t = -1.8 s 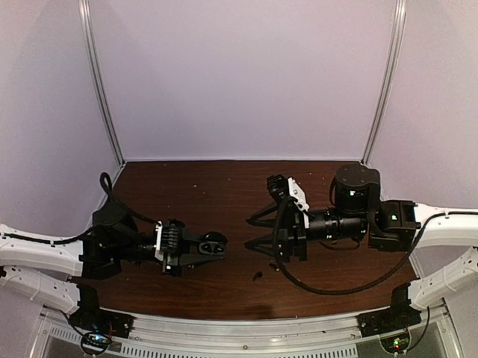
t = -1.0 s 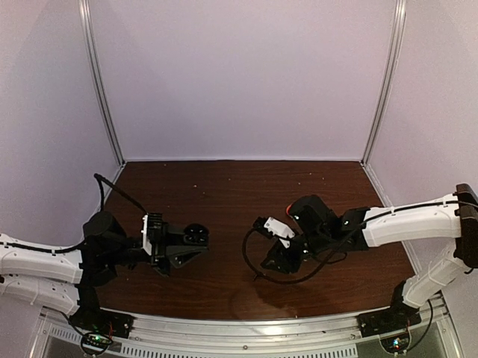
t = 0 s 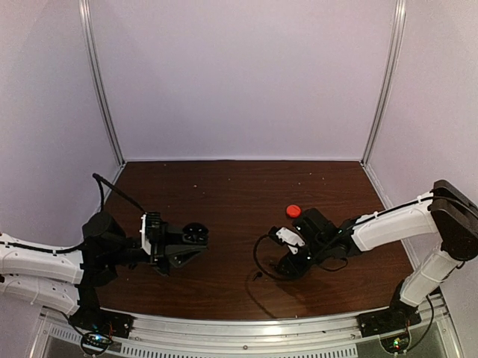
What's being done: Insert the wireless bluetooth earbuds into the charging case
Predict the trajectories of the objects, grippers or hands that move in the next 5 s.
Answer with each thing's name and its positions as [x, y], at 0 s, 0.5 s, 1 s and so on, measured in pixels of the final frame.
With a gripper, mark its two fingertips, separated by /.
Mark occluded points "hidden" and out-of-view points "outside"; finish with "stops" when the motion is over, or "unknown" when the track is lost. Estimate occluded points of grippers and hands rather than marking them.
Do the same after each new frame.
black charging case: [196, 234] [196, 235] [194, 232] [193, 228] [191, 226] [190, 225] stops
black earbud: [274, 266] [273, 266] [269, 265] [265, 263] hidden [257, 261] [257, 258] [257, 258] hidden hidden hidden
robot's left gripper: [206, 236]/[207, 246] [207, 238]/[208, 247] [205, 234]/[206, 243] [203, 230]/[204, 239] [200, 227]/[202, 236] [200, 227]/[202, 235] [200, 227]/[202, 235] [201, 227]/[202, 236] [197, 226]/[199, 235] stops
robot's right gripper: [277, 271]/[285, 263] [273, 269]/[279, 263] [271, 268]/[272, 266] [258, 259]/[259, 257] [252, 266]/[258, 255] [262, 266]/[269, 255] [258, 251]/[266, 241] [252, 243]/[260, 234] [255, 258]/[264, 250] [252, 263]/[256, 258] [256, 270]/[258, 266]

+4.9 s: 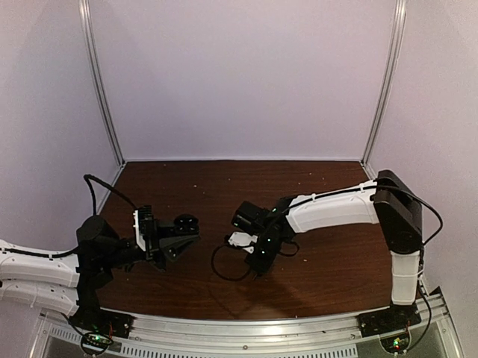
black charging case: [187, 225] [187, 225] [187, 225] [187, 225] [187, 225] [187, 225] [187, 224] [185, 217] [189, 213] [193, 215] [193, 216]
black earbud: hidden hidden hidden hidden hidden hidden hidden [255, 191] [237, 192] hidden hidden
robot's left gripper: [197, 226]/[198, 235] [197, 227]/[199, 235] [197, 227]/[199, 235] [197, 226]/[199, 235] [197, 226]/[199, 235] [197, 227]/[199, 236] [197, 226]/[199, 234] [195, 217]/[198, 225] [199, 216]/[202, 223] [205, 217]/[206, 225] [206, 219]/[207, 227]
robot's right gripper: [255, 269]/[258, 265] [263, 275]/[267, 267] [263, 275]/[266, 268] [262, 274]/[266, 268] [261, 273]/[265, 267] [260, 272]/[263, 266] [258, 267]/[260, 264] [251, 222]/[254, 219] [233, 181]/[235, 178] [201, 202]/[203, 197] [189, 208]/[191, 204]

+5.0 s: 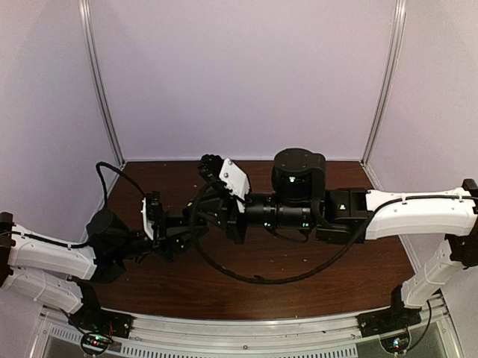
robot's left gripper: [206, 219]/[207, 227] [206, 219]/[207, 227] [205, 218]/[206, 226] [204, 217]/[205, 225] [203, 216]/[204, 224] [196, 214]/[197, 222] stops
robot's right gripper: [189, 208]/[191, 204] [186, 214]/[188, 210] [187, 214]/[189, 209] [183, 225]/[188, 210] [198, 204]/[207, 181] [242, 228]/[252, 214] [267, 289]/[277, 277] [271, 285]/[279, 274] [267, 287]/[274, 275] [261, 289]/[267, 277] [258, 285]/[263, 276]

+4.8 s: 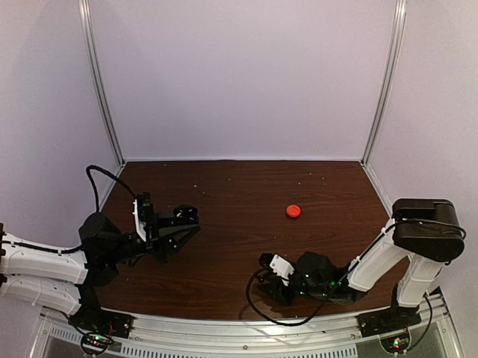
black charging case: [186, 215] [186, 215] [187, 221] [193, 238] [199, 254] [202, 262] [203, 266] hidden hidden hidden hidden
black earbud: [187, 214] [187, 215] [188, 220] [194, 237] hidden hidden hidden hidden hidden hidden hidden
black earbud: [260, 279] [259, 278] [255, 267] [247, 259] hidden hidden hidden hidden hidden hidden hidden
robot's left gripper: [197, 217]/[198, 225] [196, 217]/[198, 225] [198, 220]/[199, 228] [201, 241]/[202, 250] [213, 262]/[211, 271] [218, 272]/[214, 280] [219, 273]/[216, 281] [221, 275]/[218, 283] [222, 277]/[218, 285] stops
robot's right gripper: [259, 286]/[264, 277] [259, 282]/[261, 277] [256, 274]/[259, 270] [251, 257]/[253, 252] [240, 275]/[241, 268] [235, 279]/[234, 272] [228, 279]/[228, 272] [225, 280]/[225, 273] stops

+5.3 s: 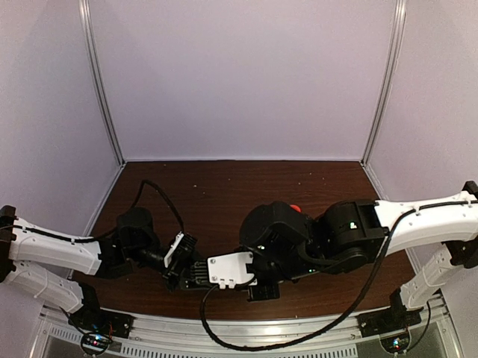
robot's left gripper: [222, 279]/[218, 287] [223, 283]/[219, 291] [225, 287]/[221, 295] [227, 286]/[222, 295] [227, 284]/[223, 293] [228, 283]/[224, 291] [228, 281]/[224, 290] [227, 279]/[223, 287] [220, 267]/[216, 277] [219, 257]/[216, 267] [218, 257]/[215, 267]
robot's right gripper: [225, 283]/[224, 276] [225, 285]/[224, 278] [225, 290]/[223, 283] [223, 292]/[221, 281] [223, 291]/[221, 278] [225, 289]/[223, 275] [225, 290]/[223, 272] [227, 290]/[224, 268] [233, 270]/[233, 254] [221, 255]/[222, 250] [216, 262]/[216, 259]

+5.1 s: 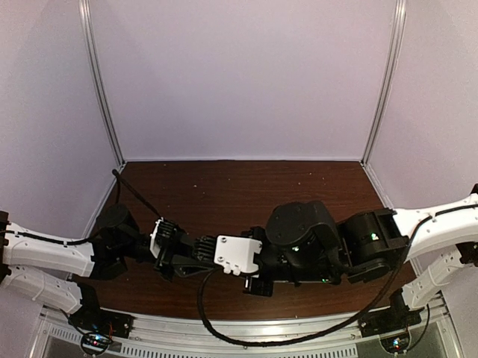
black charging case: [204, 251] [205, 250] [206, 249] [207, 252] [210, 259] [220, 276] [236, 306] [241, 315] [242, 316] [244, 308] [249, 285]
robot's left gripper: [218, 256]/[215, 267] [218, 254]/[215, 264] [218, 253]/[216, 263] [218, 254]/[216, 263] [219, 249]/[217, 258] [225, 223]/[225, 228] [206, 219]/[215, 234] [186, 215]/[203, 228] [188, 219]/[205, 231] stops
robot's right gripper: [215, 263]/[216, 259] [215, 268]/[218, 247] [214, 254]/[225, 214] [207, 274]/[210, 243] [213, 276]/[213, 244] [245, 243]/[256, 205] [252, 259]/[262, 231] [240, 309]/[244, 285] [238, 327]/[239, 302] [239, 324]/[242, 304] [244, 300]/[248, 286]

